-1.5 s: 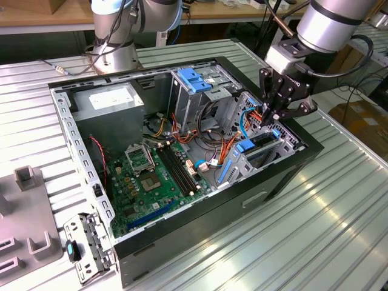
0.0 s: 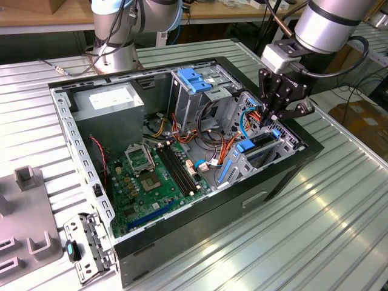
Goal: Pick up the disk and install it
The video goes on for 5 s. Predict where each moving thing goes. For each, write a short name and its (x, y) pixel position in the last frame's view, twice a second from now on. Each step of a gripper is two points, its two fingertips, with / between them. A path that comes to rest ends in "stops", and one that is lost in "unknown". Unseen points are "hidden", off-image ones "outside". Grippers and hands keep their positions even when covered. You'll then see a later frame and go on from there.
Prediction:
power connector with red and orange wires: (258, 119) (258, 120) (259, 121) (259, 123) (259, 124) (259, 125) stops
gripper: (266, 120)/(268, 122) (266, 120)/(268, 122) (267, 122)/(269, 124) (269, 125)/(271, 127) (269, 127)/(271, 129) (268, 127)/(270, 130) (267, 128)/(270, 130) (267, 129)/(269, 131) stops

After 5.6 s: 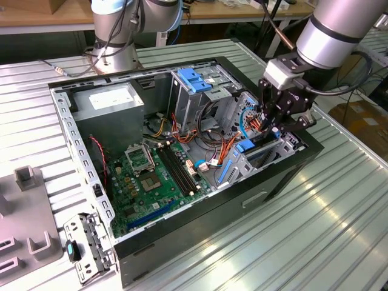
gripper: (265, 128)/(270, 133) (266, 126)/(271, 131) (269, 128)/(269, 128) (269, 128)/(269, 128) (269, 128)/(269, 128) (269, 128)/(269, 128) (268, 128)/(268, 128) (270, 122)/(270, 122) (268, 122)/(268, 122) (270, 116)/(270, 116) (272, 110)/(272, 110)

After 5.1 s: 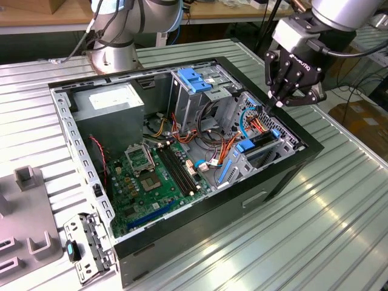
gripper: (271, 109)/(271, 109) (266, 105)/(266, 105) (264, 104)/(264, 104) (262, 103)/(262, 104) (260, 105)/(261, 105) (260, 107)/(262, 109) (258, 107)/(263, 112) (258, 109)/(263, 114) (260, 112)/(260, 112) (260, 113)/(261, 114) (259, 116)/(261, 118)

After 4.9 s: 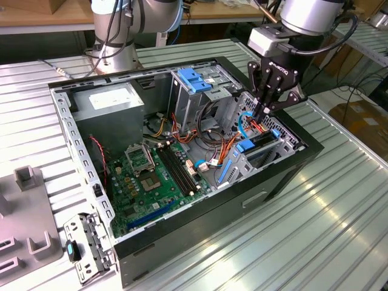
gripper: (259, 115)/(261, 118) (257, 115)/(262, 120) (259, 118)/(261, 120) (262, 122)/(264, 123) (262, 124)/(264, 126) (259, 126)/(261, 128) (261, 129)/(263, 131) stops

